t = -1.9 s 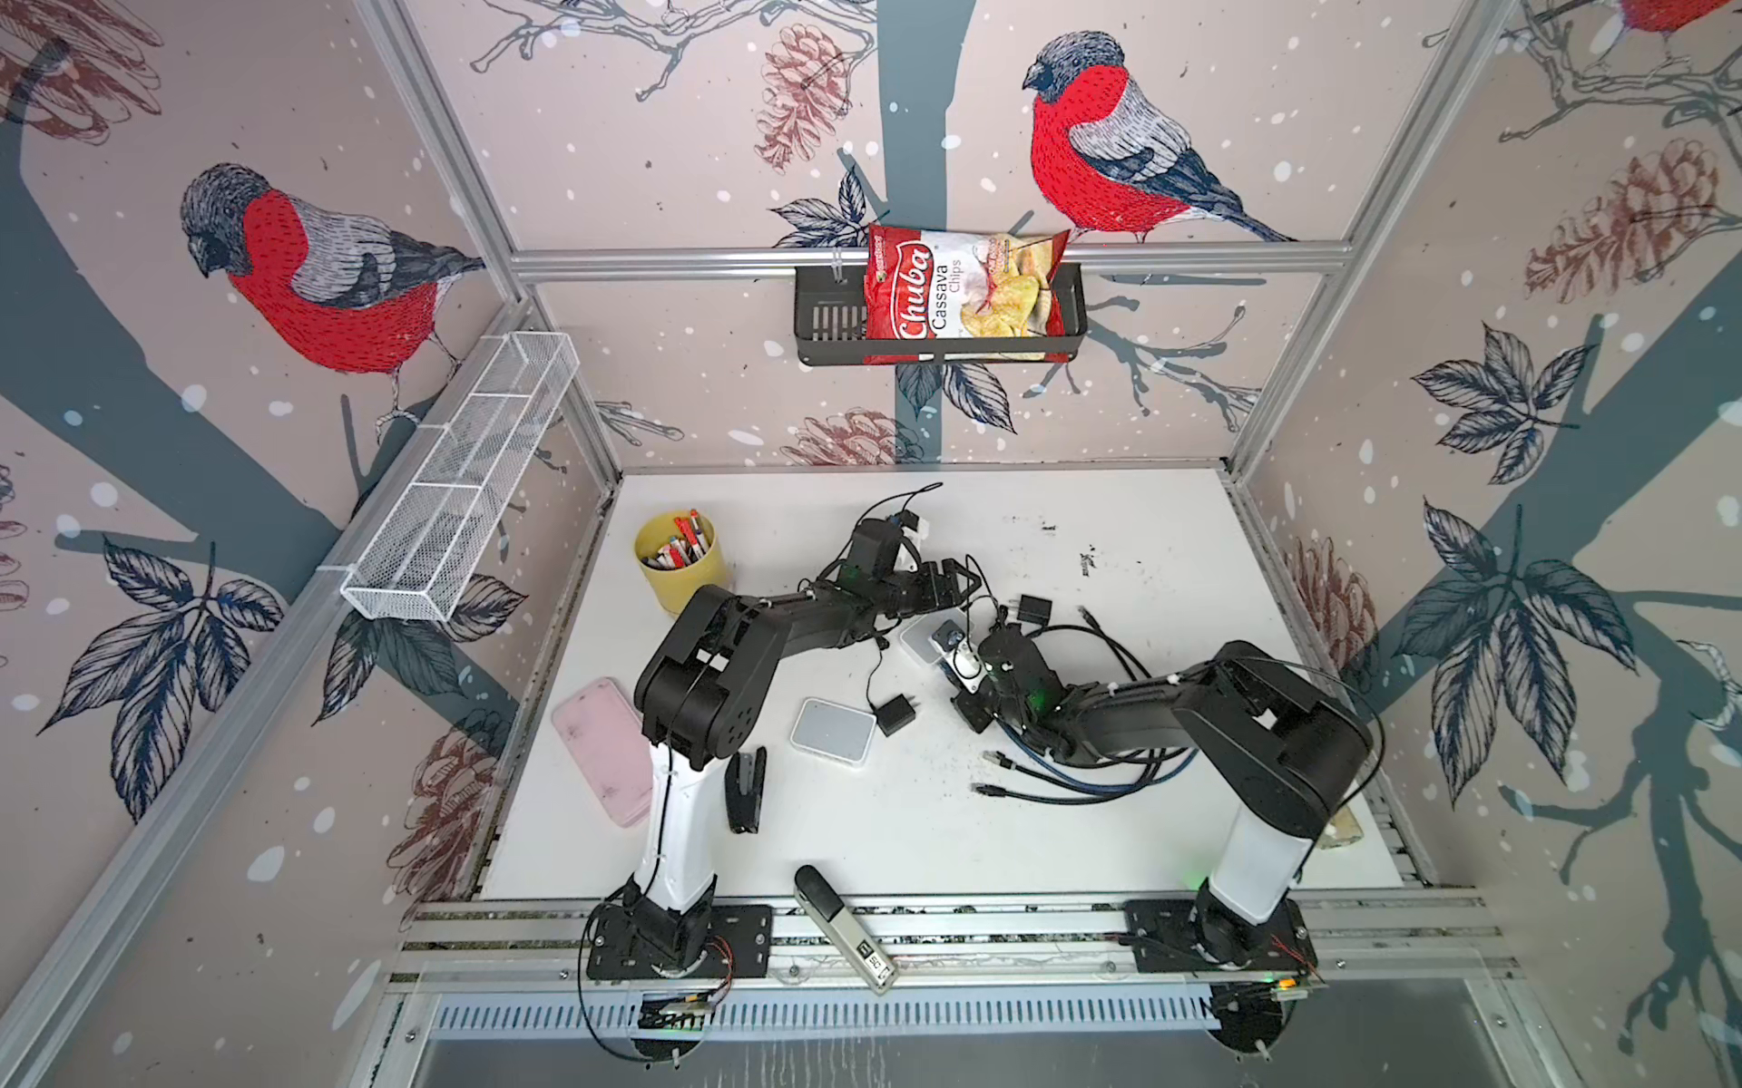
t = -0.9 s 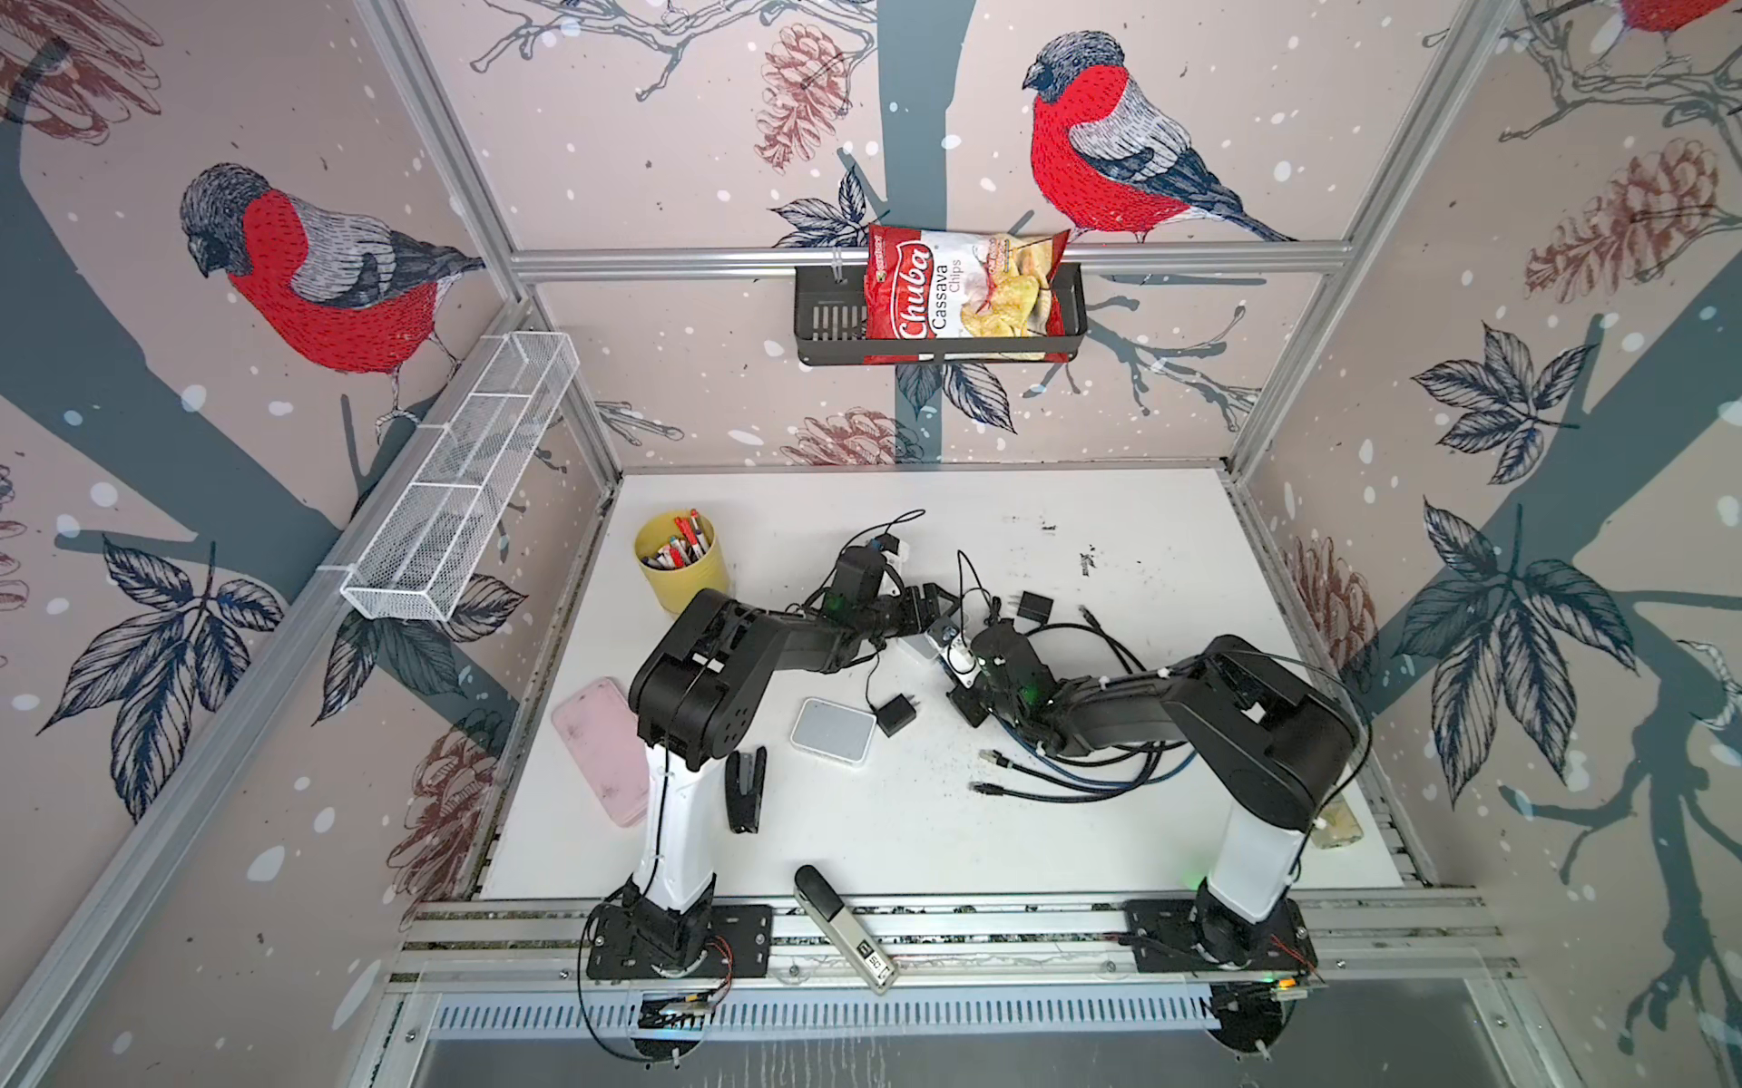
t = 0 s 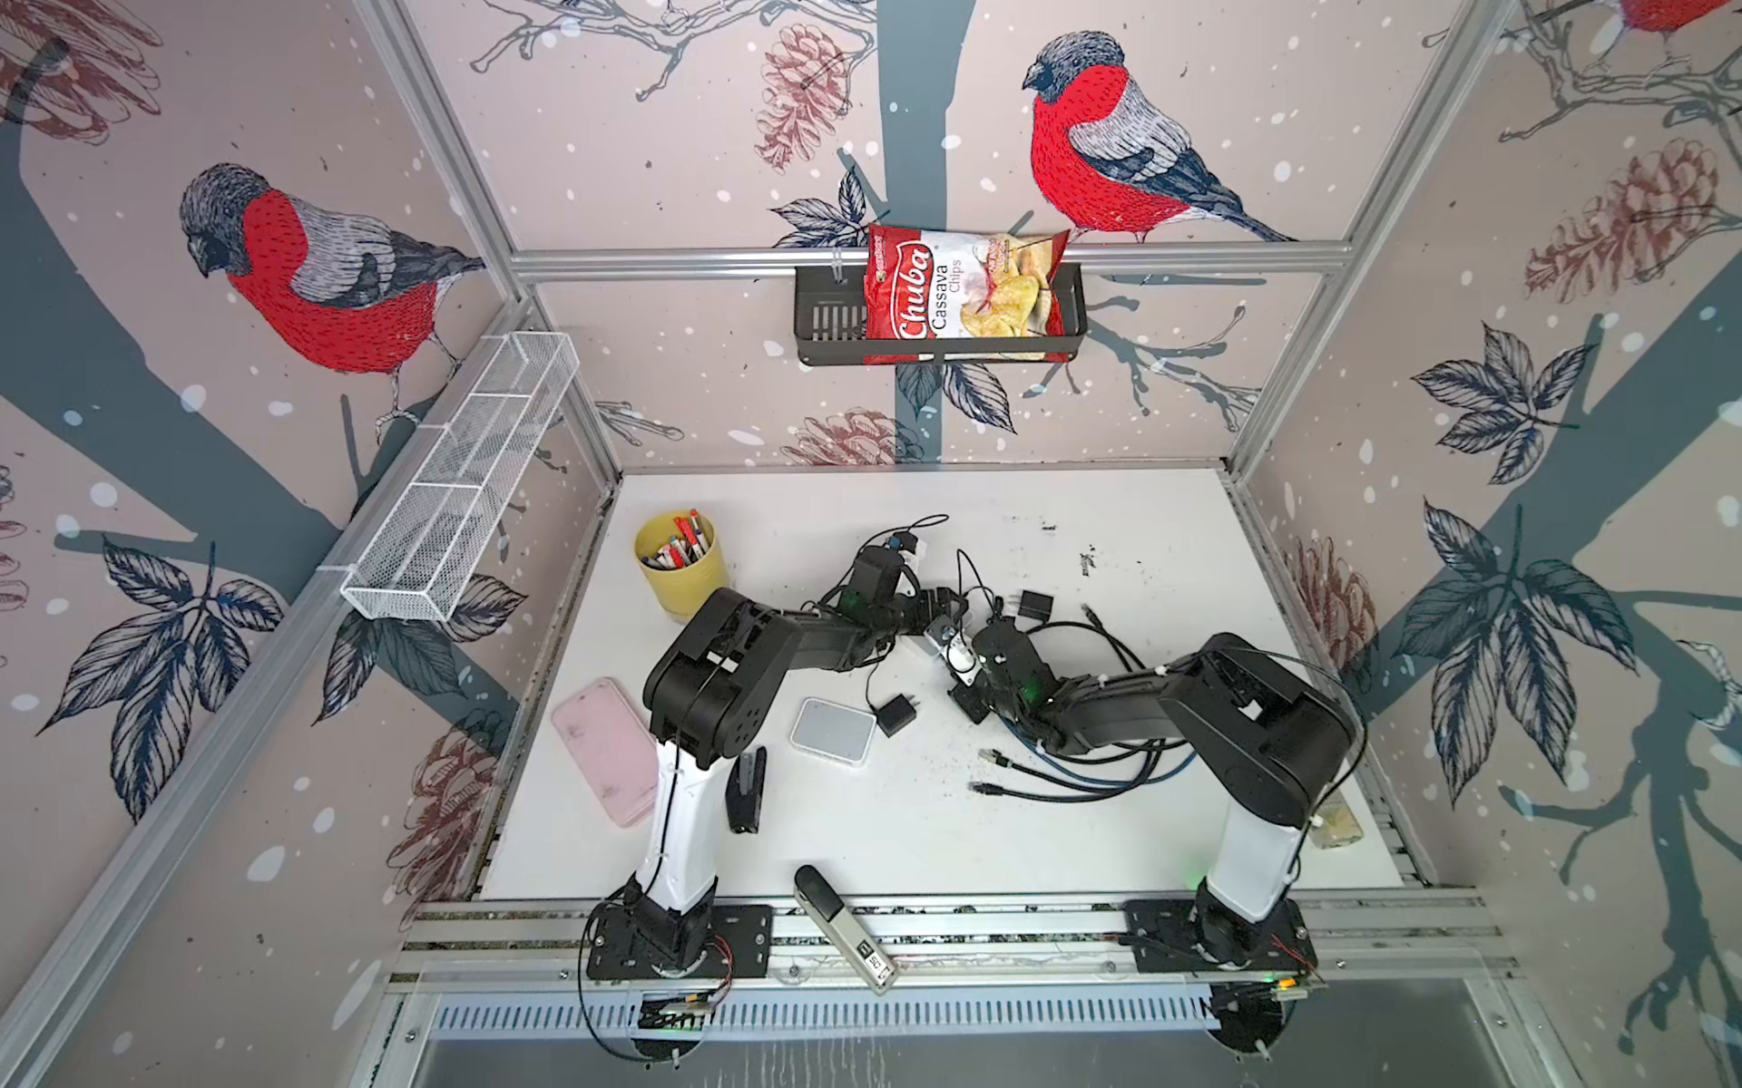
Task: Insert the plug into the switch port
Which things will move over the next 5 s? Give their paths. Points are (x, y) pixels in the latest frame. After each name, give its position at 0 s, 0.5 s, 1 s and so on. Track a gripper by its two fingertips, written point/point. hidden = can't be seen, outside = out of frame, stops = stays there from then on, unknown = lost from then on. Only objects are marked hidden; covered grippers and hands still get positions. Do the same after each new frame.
light grey network switch: (928, 636) (928, 636) (928, 636) (924, 625) (929, 588) (929, 562) stops
small black power adapter: (1034, 607) (1034, 607) (1034, 607) (1034, 602) (1026, 597) hidden hidden hidden (991, 552) stops
black ethernet cables: (1083, 724) (1083, 724) (1083, 724) (1072, 717) (1065, 707) (1053, 687) stops
blue ethernet cable: (1078, 751) (1078, 751) (1078, 751) (1073, 739) (1068, 718) (1056, 693) stops
robot's left gripper: (931, 611)/(969, 611) (935, 609)/(974, 611) (936, 607)/(975, 610) (924, 593)/(969, 588) (888, 549)/(931, 538) (870, 563)/(913, 550) (870, 572)/(914, 560) (854, 567)/(903, 557) (848, 590)/(898, 582) (853, 603)/(901, 596) (854, 605)/(902, 599)
robot's right gripper: (948, 667)/(952, 662) (947, 666)/(951, 660) (949, 663)/(953, 658) (938, 656)/(942, 650) (944, 628)/(948, 623) (938, 597)/(942, 593) (933, 593)/(948, 581) (940, 586)/(962, 568) (986, 634)/(1011, 616) (1003, 669)/(1028, 647) (1005, 685)/(1019, 672)

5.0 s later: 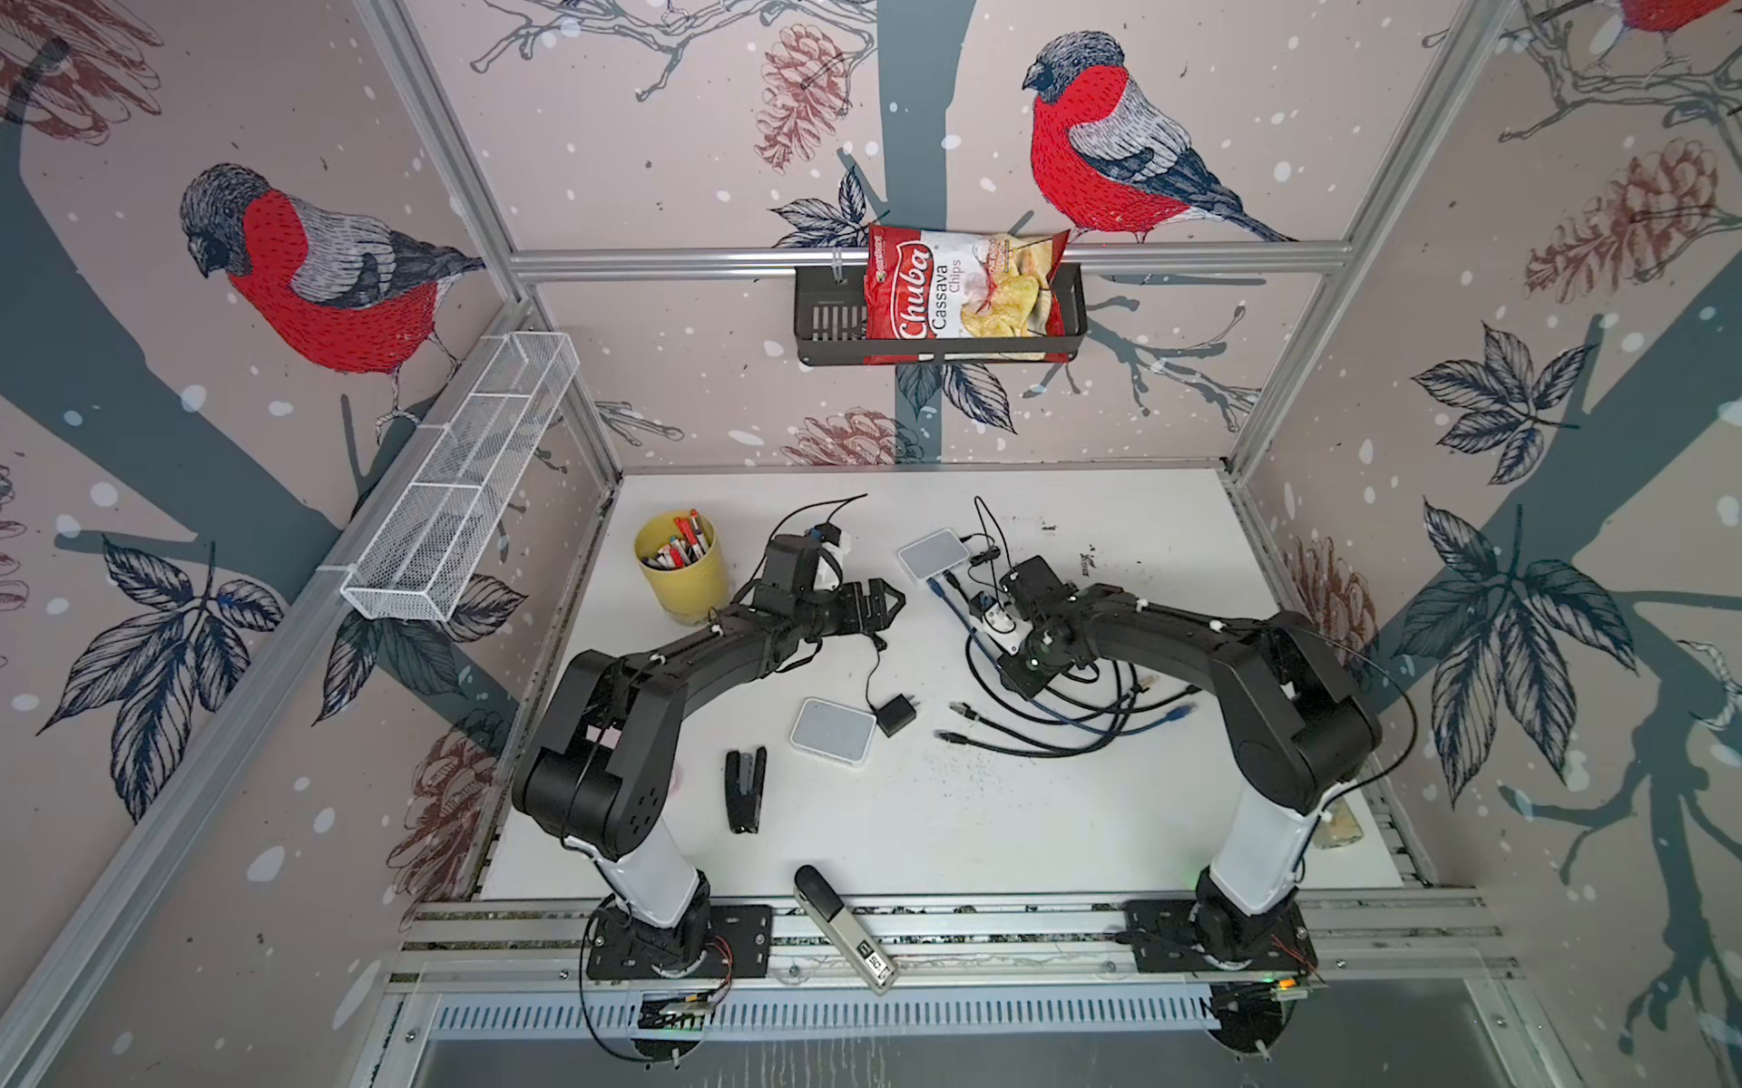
light grey network switch: (931, 552) (929, 543) (923, 532) (907, 521) stops
black ethernet cables: (1048, 677) (1046, 670) (1034, 661) (1023, 654) stops
blue ethernet cable: (1051, 683) (1044, 665) (1030, 650) (1012, 640) (1006, 638) stops
robot's left gripper: (854, 605)/(902, 599) (855, 605)/(903, 599) (854, 608)/(902, 601) (852, 611)/(900, 604) (847, 613)/(897, 607) (813, 633)/(869, 626) (835, 603)/(884, 599) (854, 607)/(881, 607) (870, 614)/(874, 614) (894, 603)/(895, 603) (931, 594)/(932, 594)
robot's right gripper: (1005, 685)/(1019, 672) (1005, 645)/(1008, 643) (994, 618)/(996, 616) (959, 626)/(961, 624) (955, 628)/(963, 623) (954, 632)/(976, 614) (949, 621)/(971, 605) (965, 591)/(990, 579) (971, 580)/(1031, 561) (981, 574)/(1026, 569) (960, 581)/(988, 574)

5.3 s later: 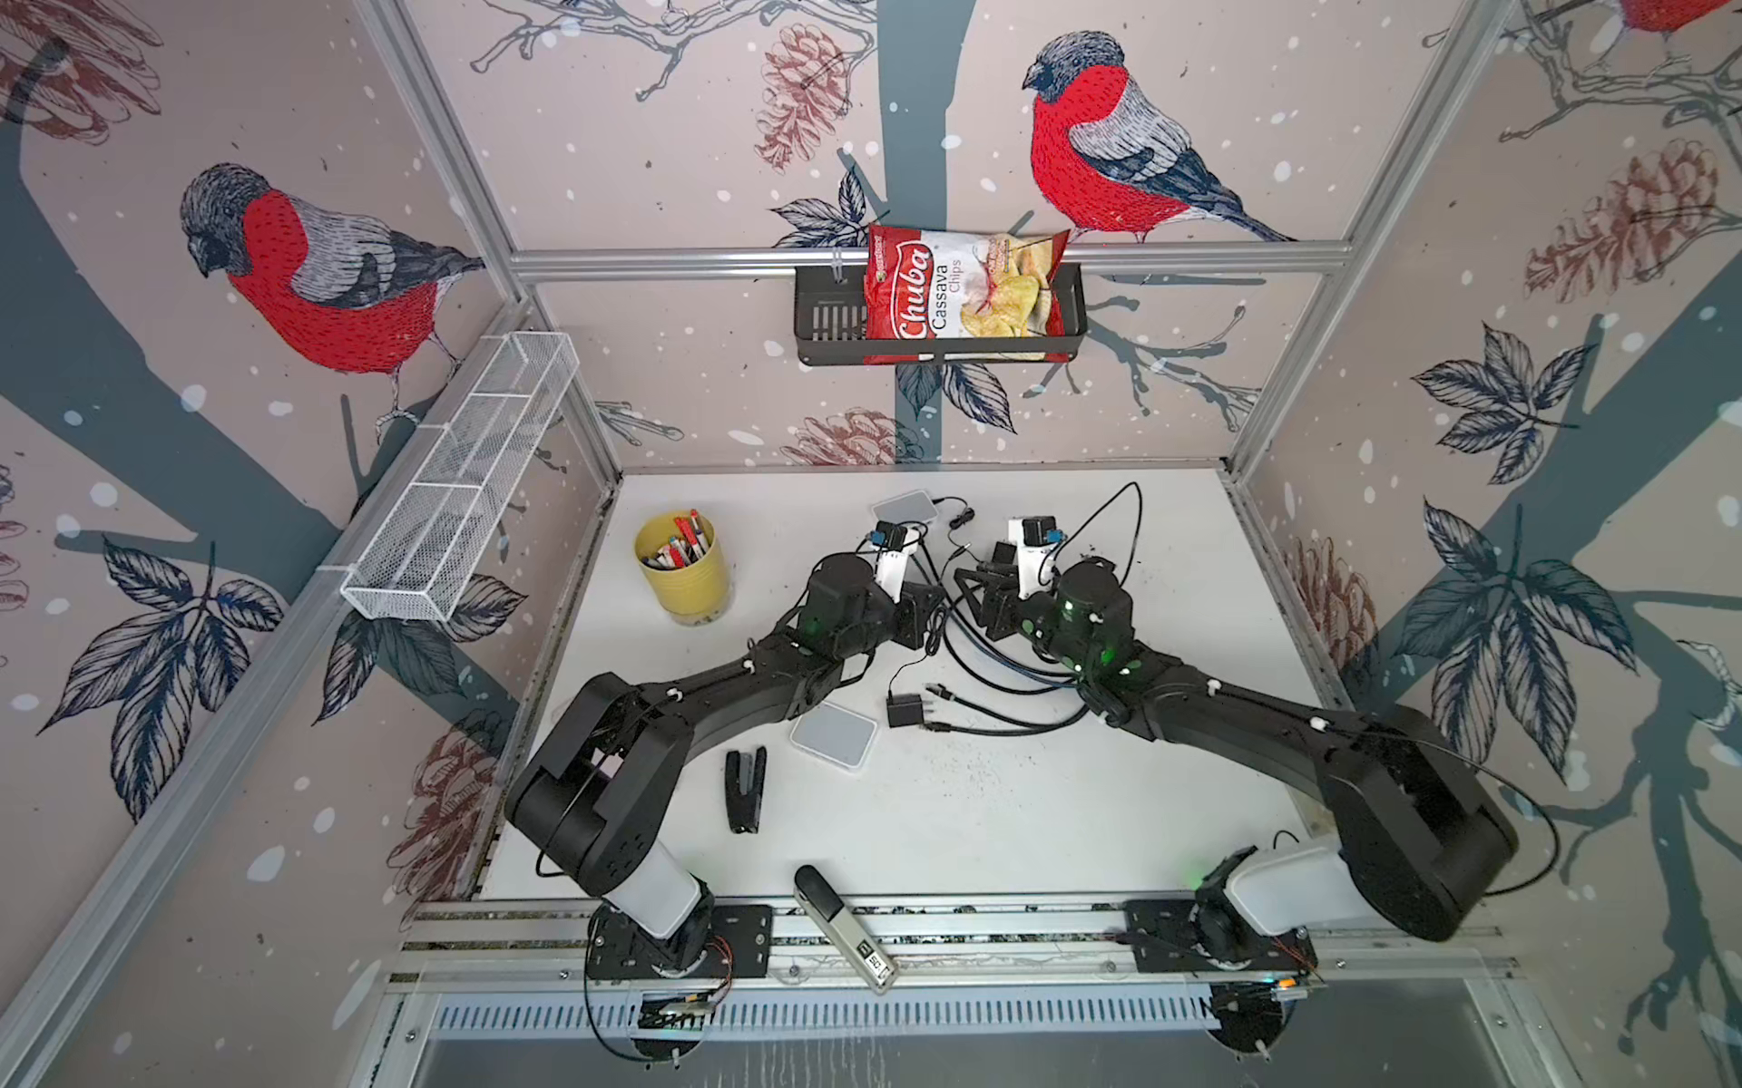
robot's right gripper: (957, 573)/(978, 566) (955, 557)/(972, 552) (952, 549)/(955, 548) (958, 562)/(961, 560) (981, 567)/(995, 559) (958, 583)/(973, 575) (960, 566)/(961, 565) (958, 587)/(974, 577) (953, 571)/(961, 566) (948, 562)/(950, 561) (949, 606)/(951, 604)

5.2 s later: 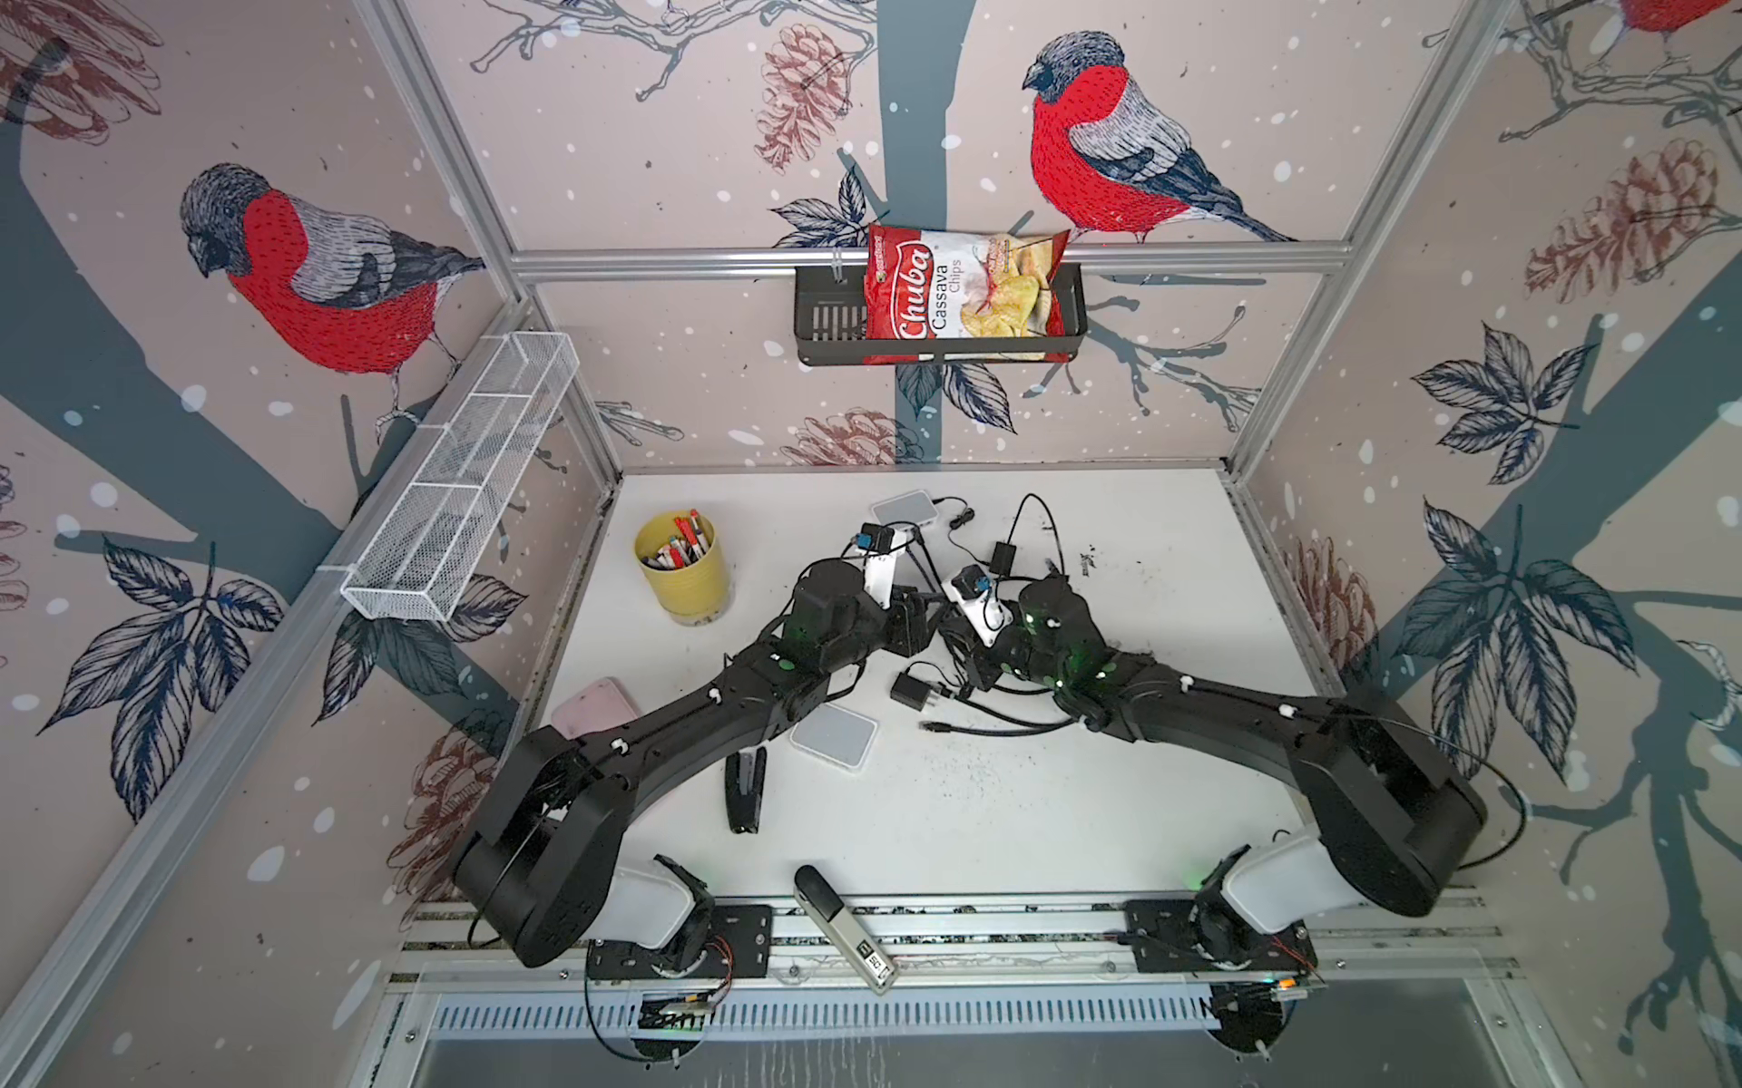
robot's right gripper: (941, 628)/(942, 626) (936, 635)/(938, 633) (936, 636)/(938, 634) (942, 650)/(948, 643) (965, 669)/(979, 650) (957, 658)/(972, 639) (943, 641)/(953, 628) (939, 634)/(947, 623) stops

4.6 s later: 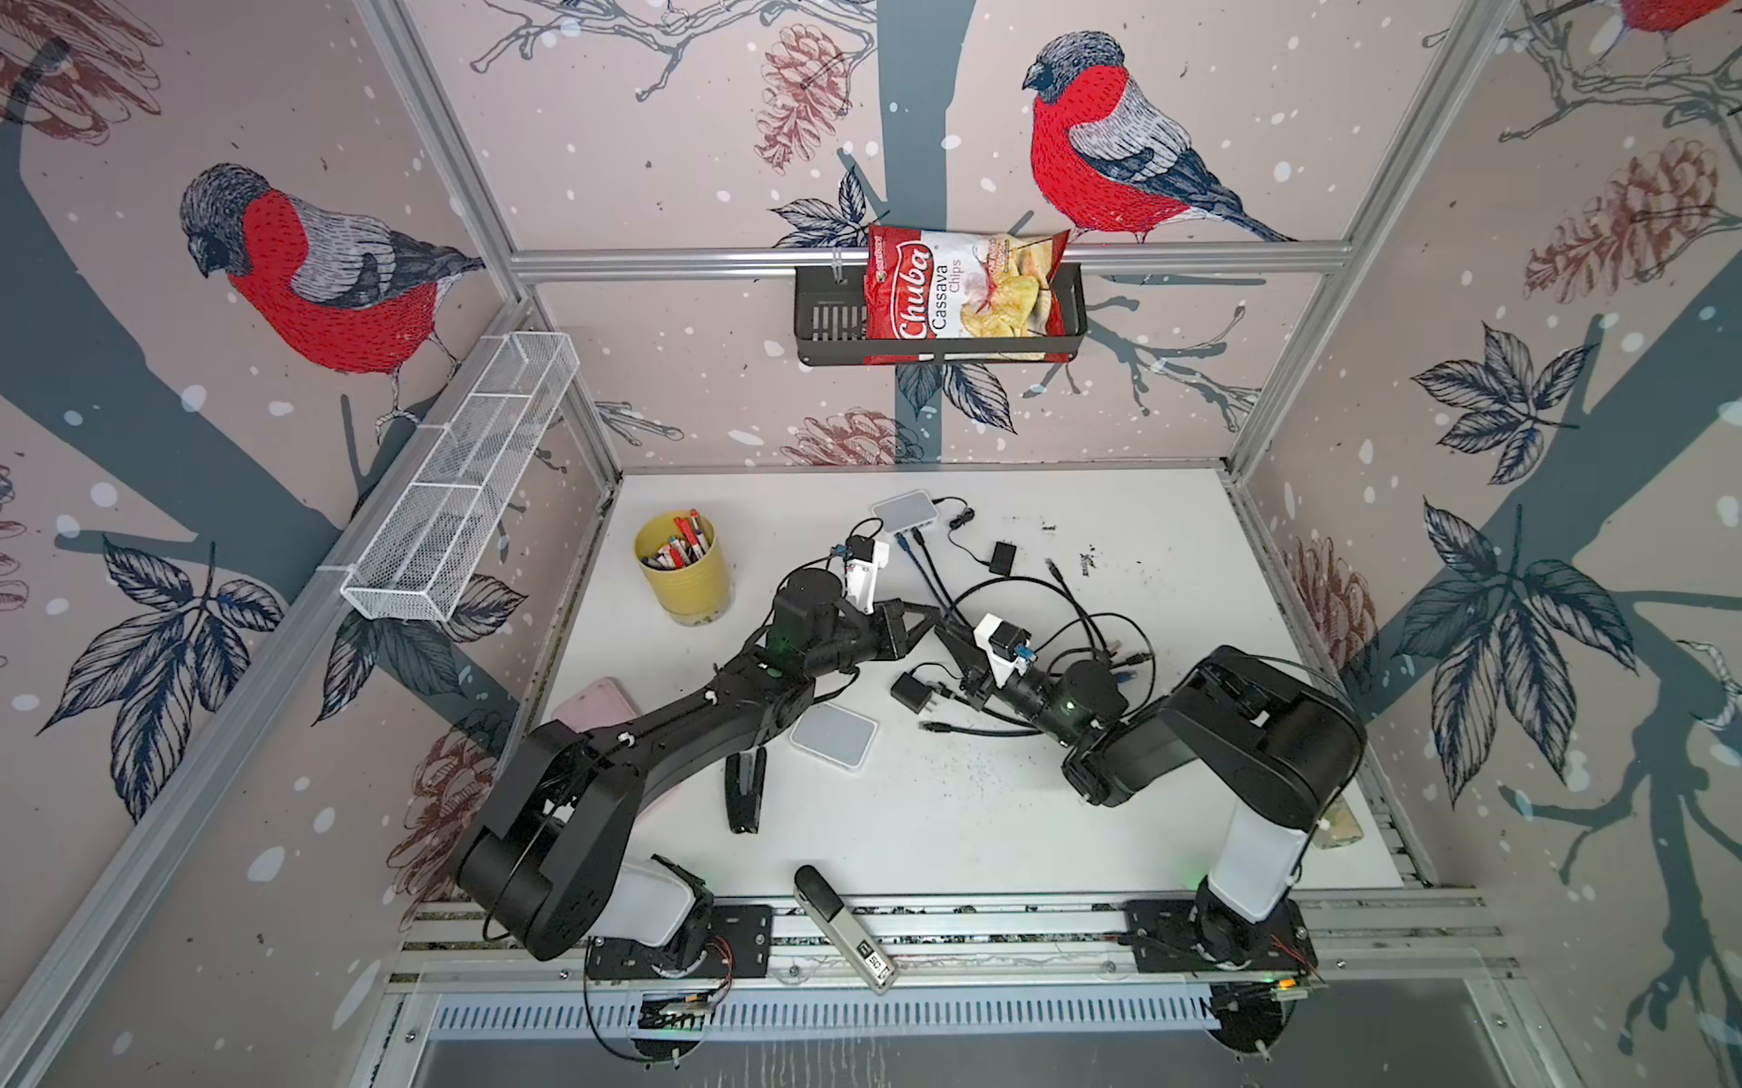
robot's left gripper: (935, 612)/(937, 611) (912, 611)/(936, 608) (845, 610)/(901, 606) (807, 653)/(871, 664) (800, 665)/(853, 708) (805, 690)/(831, 753) (817, 697)/(829, 763) (828, 689)/(830, 754) (832, 704)/(833, 754) (841, 696)/(845, 746) (852, 668)/(857, 717)
robot's right gripper: (937, 629)/(942, 622) (939, 624)/(941, 621) (949, 633)/(951, 630) (967, 635)/(969, 633) (975, 647)/(977, 645) (977, 650)/(979, 648) (979, 645)/(981, 643) (983, 641)/(985, 639) (989, 638)/(991, 636) (987, 640)/(989, 638) (977, 664)/(978, 662)

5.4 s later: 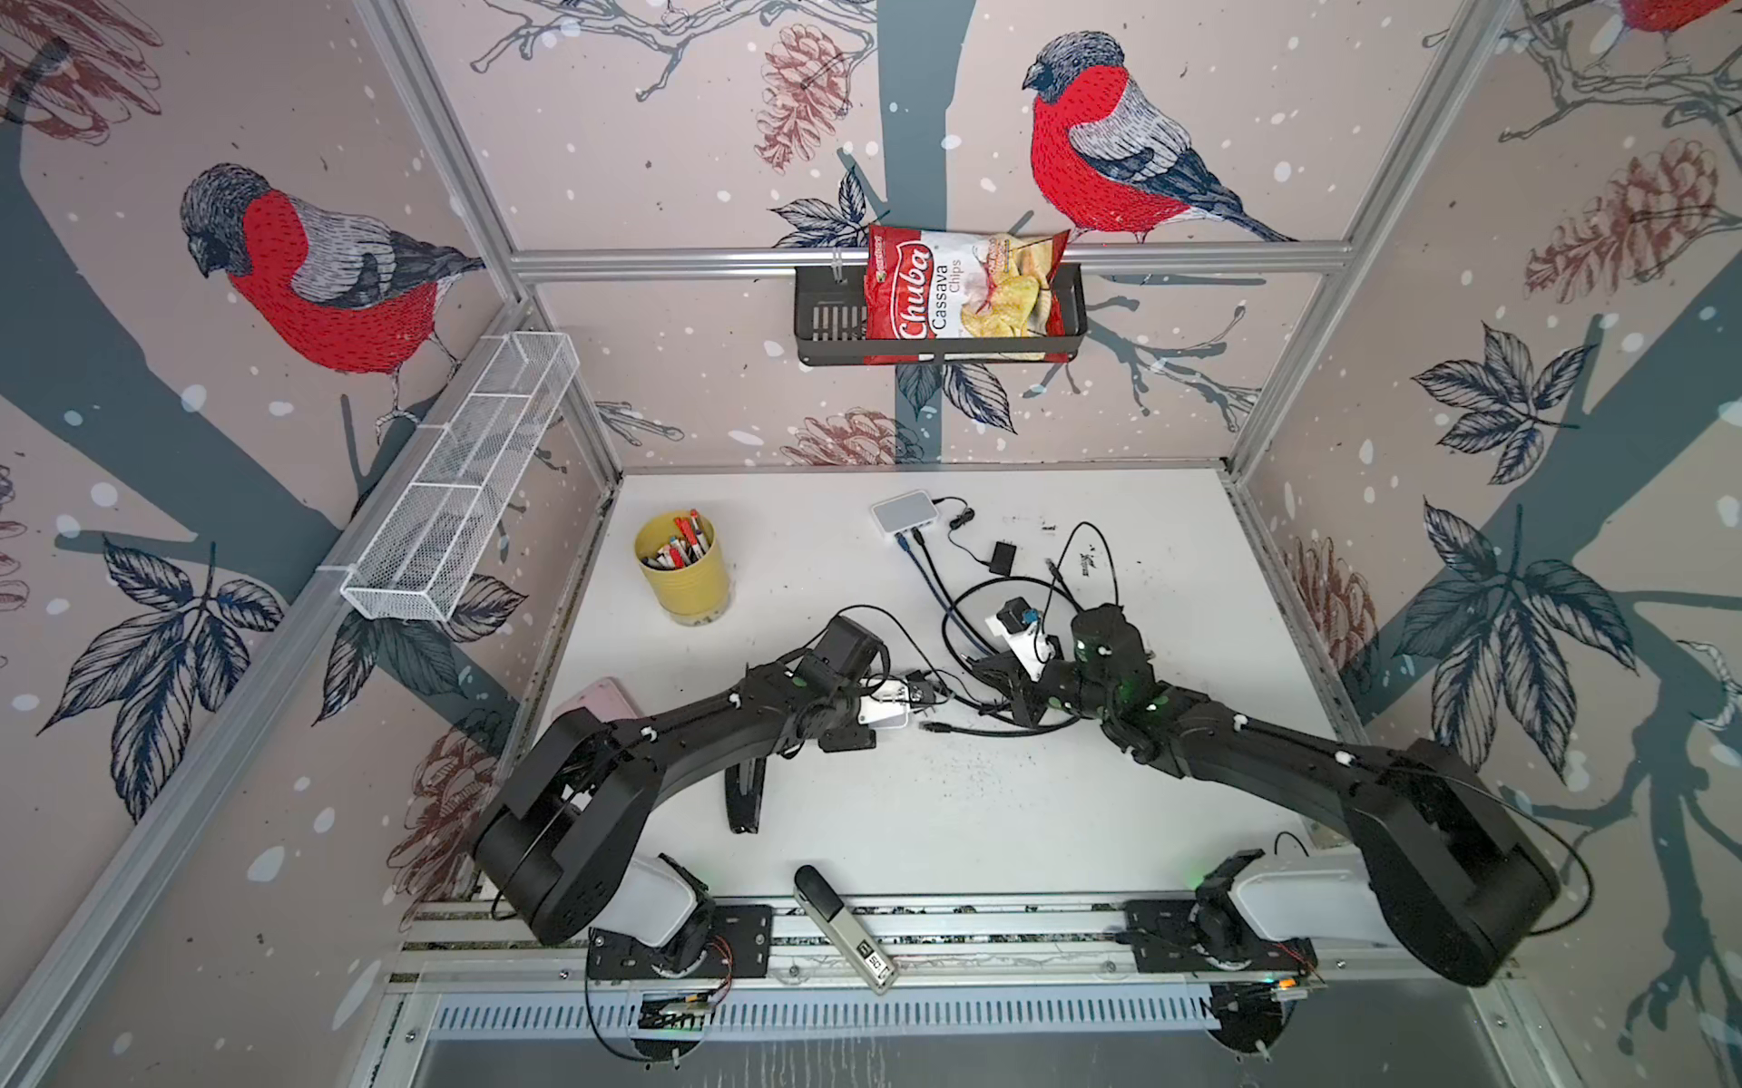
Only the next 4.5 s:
white-edged grey network switch: (857, 718) (882, 715) (884, 715) (876, 698) (878, 685) (886, 685) stops
robot's right gripper: (975, 668)/(977, 666) (979, 668)/(980, 666) (987, 663)/(988, 661) (980, 665)/(981, 663) (951, 685)/(951, 682) (941, 700)/(942, 697) stops

